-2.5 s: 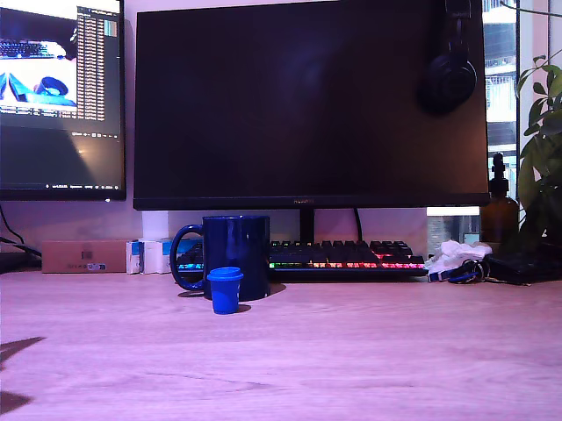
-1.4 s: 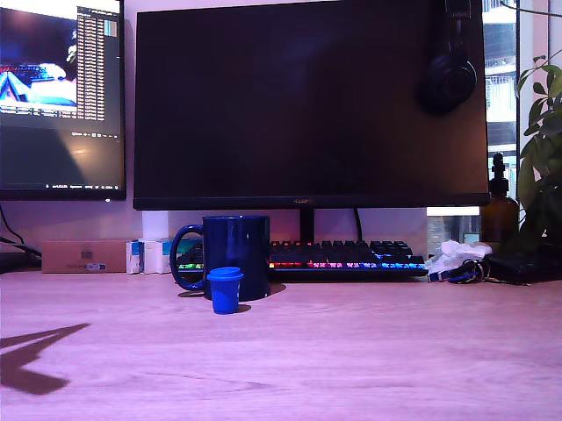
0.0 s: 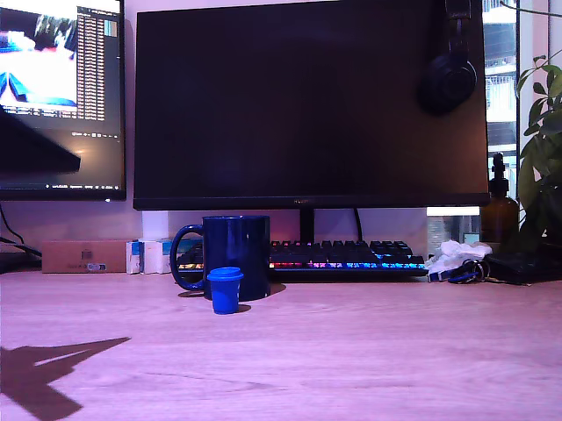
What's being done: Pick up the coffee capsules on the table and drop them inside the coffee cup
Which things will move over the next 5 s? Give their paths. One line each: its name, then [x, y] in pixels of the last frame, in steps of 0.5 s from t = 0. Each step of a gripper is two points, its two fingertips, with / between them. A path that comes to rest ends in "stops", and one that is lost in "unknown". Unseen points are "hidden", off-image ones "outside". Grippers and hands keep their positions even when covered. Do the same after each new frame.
gripper: [72, 163]/[72, 162] [73, 206]/[73, 206] [78, 233]/[97, 229] [86, 261]/[116, 261] [111, 286]/[140, 288] [151, 294]/[179, 295] [187, 290]/[215, 291] [198, 281]/[227, 282] [227, 302]/[256, 305] [231, 299]/[260, 303] [227, 303]/[247, 306]

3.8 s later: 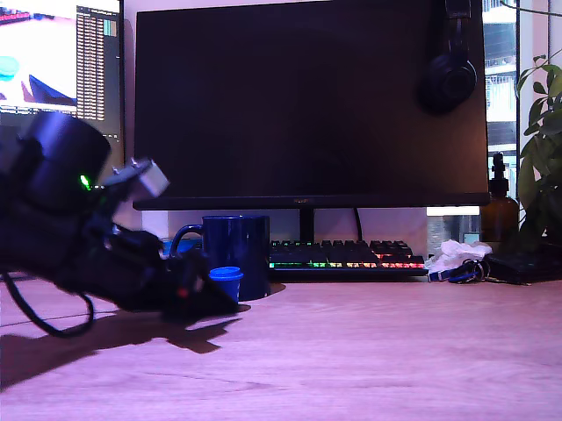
blue coffee capsule: [226, 290] [226, 291] [226, 291] [226, 290] [222, 280] [218, 241] [220, 175] [221, 109] [226, 149] [231, 190] [230, 207]
gripper: [211, 310]/[240, 313] [233, 297]/[262, 300] [225, 301]/[254, 305] [229, 303]/[244, 306] [228, 305]/[242, 307] [216, 252]/[231, 251] [215, 198]/[229, 195] [222, 125]/[236, 120] [229, 153]/[242, 149] [236, 212]/[250, 209] [229, 224]/[243, 222]

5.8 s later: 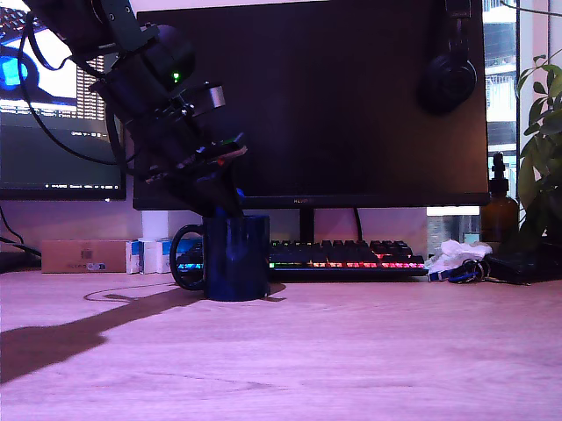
gripper: [223, 224]/[239, 221] [212, 218]/[244, 206] [235, 163]/[242, 158] [232, 141]/[232, 141] [231, 97]/[231, 97] [233, 112]/[234, 112] [205, 88]/[205, 88] [182, 125]/[182, 125] [147, 134]/[147, 134] [153, 132]/[153, 132] [137, 133]/[137, 133]

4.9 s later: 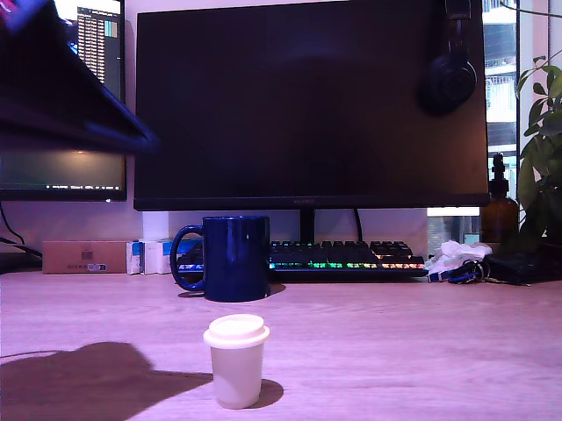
gripper: [145, 143]/[145, 143] [93, 124]/[93, 124] [49, 170]/[49, 170] [49, 172]/[49, 172] [62, 251]/[78, 226] [93, 283]/[113, 279] [129, 302]/[143, 319] [151, 304]/[162, 321] [159, 338]/[171, 361] [164, 375]/[177, 403] [204, 370]/[223, 396]

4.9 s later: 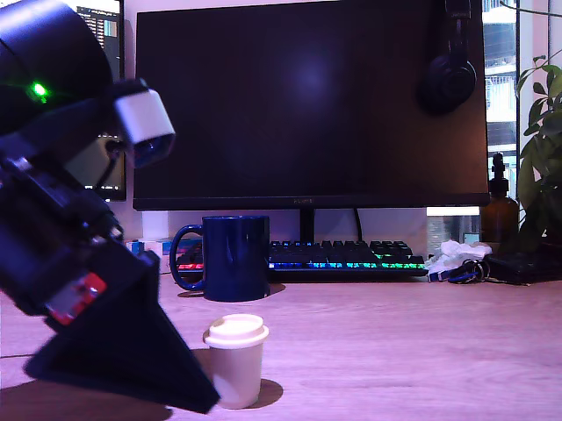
white coffee capsule: [236, 360] [236, 360] [238, 366] [244, 352] [243, 351] [232, 303] [214, 233] [201, 176] [216, 173] [225, 179] [226, 191]
gripper: [192, 375]/[209, 401] [235, 339]/[257, 358] [234, 357]/[250, 374] [241, 343]/[256, 355] [240, 341]/[255, 354] [224, 298]/[244, 302] [207, 229]/[228, 227] [192, 172]/[215, 171] [204, 139]/[225, 137] [221, 177]/[242, 174] [222, 193]/[243, 190]

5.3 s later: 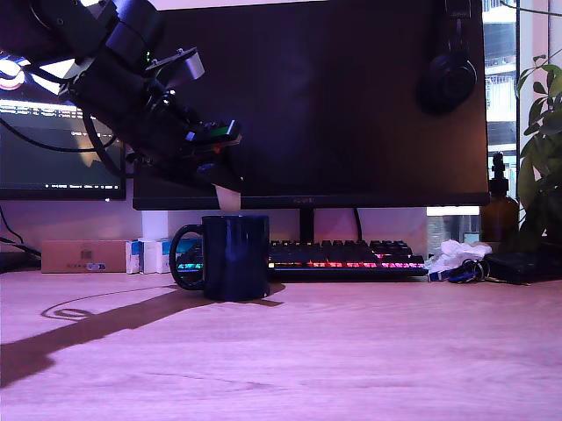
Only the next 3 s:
gripper: [223, 192]/[244, 189] [224, 189]/[244, 186] [218, 189]/[251, 184] [220, 195]/[246, 191] [215, 169]/[216, 169] [156, 154]/[156, 154] [73, 164]/[73, 164]

